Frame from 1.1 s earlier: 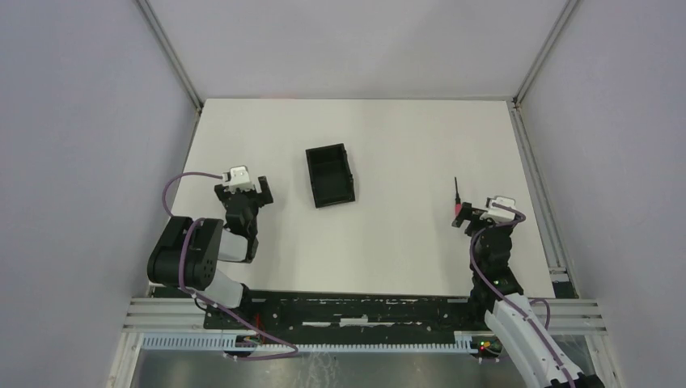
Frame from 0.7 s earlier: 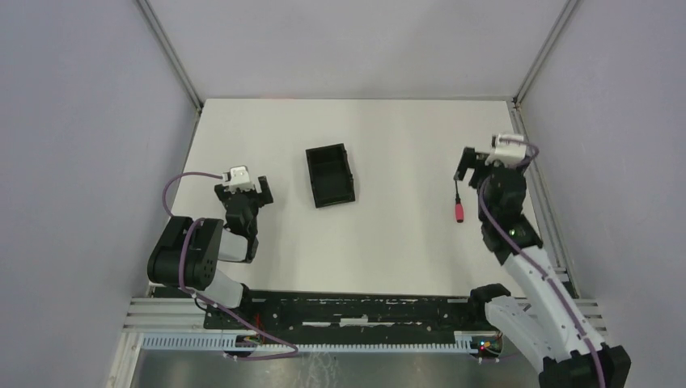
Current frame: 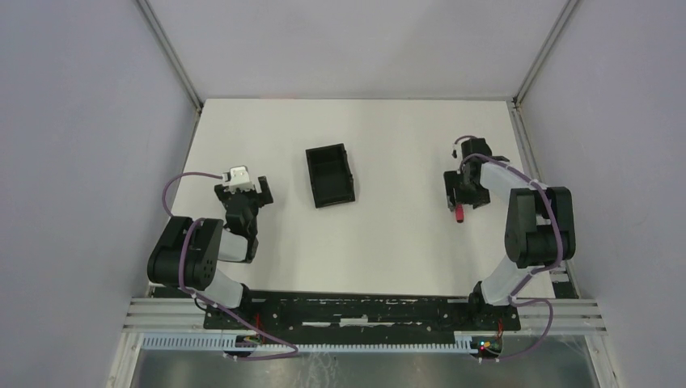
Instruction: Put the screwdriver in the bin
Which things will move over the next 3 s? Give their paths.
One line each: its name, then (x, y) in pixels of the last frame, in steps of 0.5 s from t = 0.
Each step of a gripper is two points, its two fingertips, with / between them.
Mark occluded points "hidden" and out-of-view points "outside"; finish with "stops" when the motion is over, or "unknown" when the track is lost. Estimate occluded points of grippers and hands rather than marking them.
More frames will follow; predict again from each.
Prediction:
red-handled screwdriver: (458, 200) (456, 186) (416, 169) (322, 161) (333, 178) stops
right gripper: (450, 206)/(479, 205) (453, 190)/(462, 189) (413, 173)/(422, 172) (320, 169)/(329, 165) (320, 177)/(343, 168) (336, 166)/(365, 158) (403, 194)/(445, 189)

